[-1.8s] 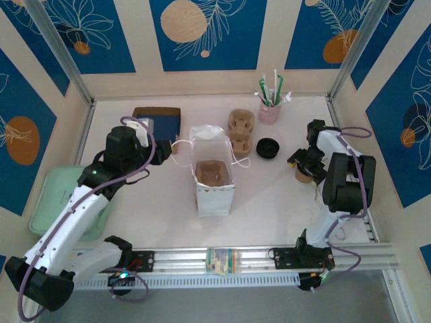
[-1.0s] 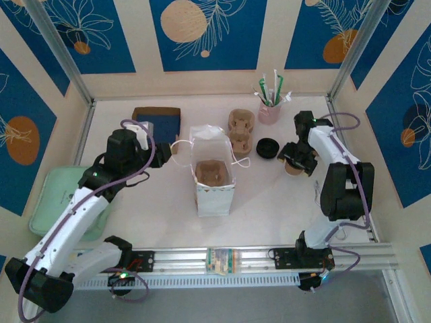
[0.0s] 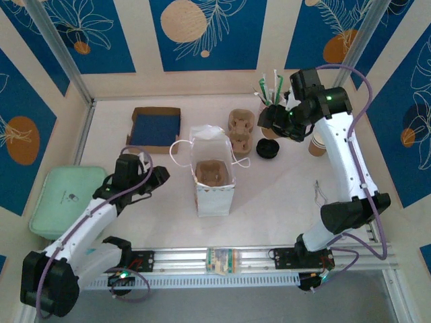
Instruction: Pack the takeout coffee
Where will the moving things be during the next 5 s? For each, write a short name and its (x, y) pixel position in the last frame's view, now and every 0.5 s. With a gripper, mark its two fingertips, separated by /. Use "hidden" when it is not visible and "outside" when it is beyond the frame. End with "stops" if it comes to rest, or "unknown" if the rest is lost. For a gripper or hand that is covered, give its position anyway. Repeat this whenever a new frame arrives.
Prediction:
brown coffee cup with black lid: (273, 129) (262, 120) (253, 113) (234, 129) (220, 142) (219, 151) (220, 161) (221, 163) (223, 165) (224, 168) (225, 171)
white paper bag with handles: (213, 172) (213, 172) (222, 175) stops
robot's left gripper: (163, 177)/(169, 173) (184, 186)/(190, 183) (195, 193)/(200, 191) (177, 179)/(184, 177) (164, 148)/(172, 146) (170, 132)/(183, 132) (184, 138)/(197, 139) stops
robot's right gripper: (263, 127)/(285, 135) (253, 119)/(275, 126) (244, 112)/(266, 117) (221, 131)/(244, 129) (208, 145)/(232, 140) (208, 156)/(232, 150) (211, 164)/(235, 159) (211, 167)/(235, 160) (213, 167)/(237, 160) (215, 174)/(238, 168) (216, 175)/(239, 169)

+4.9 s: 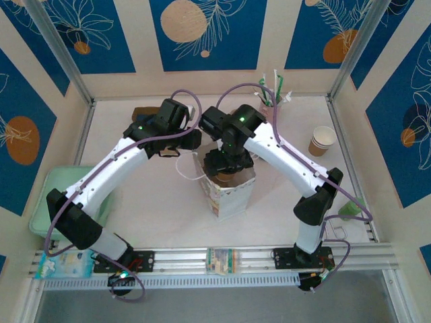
brown coffee cup with black lid: (225, 170) (225, 173) (226, 175) (225, 177) (225, 178) (224, 180) hidden hidden hidden hidden hidden
robot's right gripper: (216, 174)/(239, 167) (216, 176)/(239, 169) (217, 178)/(239, 171) (216, 183)/(238, 176) (218, 183)/(239, 176) (214, 187)/(236, 179) (216, 189)/(238, 180) stops

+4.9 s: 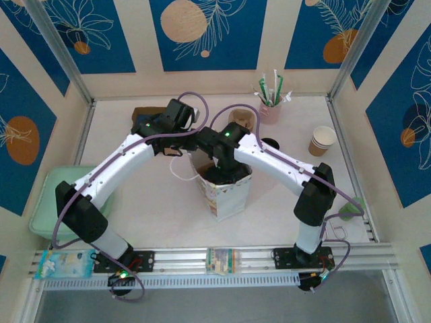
robot's right gripper: (217, 190)/(238, 182) (218, 192)/(238, 183) (218, 193)/(239, 185) (218, 194)/(239, 186) (219, 195)/(239, 187) (217, 195)/(237, 187) (217, 196)/(237, 188) (217, 198)/(237, 191) stops

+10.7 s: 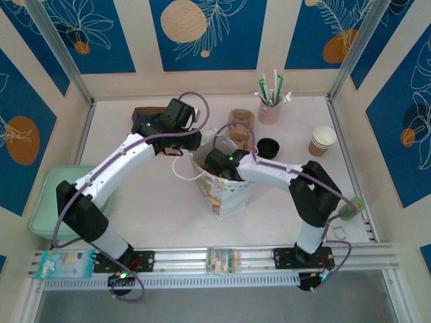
robot's right gripper: (220, 203)/(239, 198) (220, 203)/(239, 198) (220, 203)/(239, 198) (220, 203)/(239, 198) (217, 204)/(240, 198) (217, 204)/(240, 198) (216, 204)/(239, 197) (215, 201)/(238, 194) (214, 196)/(237, 188) (212, 192)/(237, 184) (213, 188)/(238, 180)

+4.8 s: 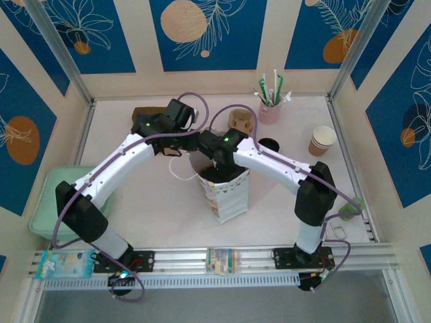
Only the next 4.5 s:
robot's left gripper: (187, 139)/(196, 141) (186, 139)/(196, 141) (185, 139)/(197, 141) (184, 138)/(198, 141) (181, 137)/(199, 140) (178, 135)/(198, 138) (175, 133)/(195, 137) (177, 149)/(197, 151) (184, 151)/(197, 152) (190, 149)/(194, 150)
robot's right gripper: (212, 189)/(237, 181) (212, 185)/(237, 177) (212, 182)/(238, 173) (211, 180)/(238, 171) (212, 178)/(238, 168) (211, 172)/(239, 162) (221, 158)/(249, 151) (226, 148)/(249, 142) (232, 147)/(235, 147) (233, 148)/(233, 148)

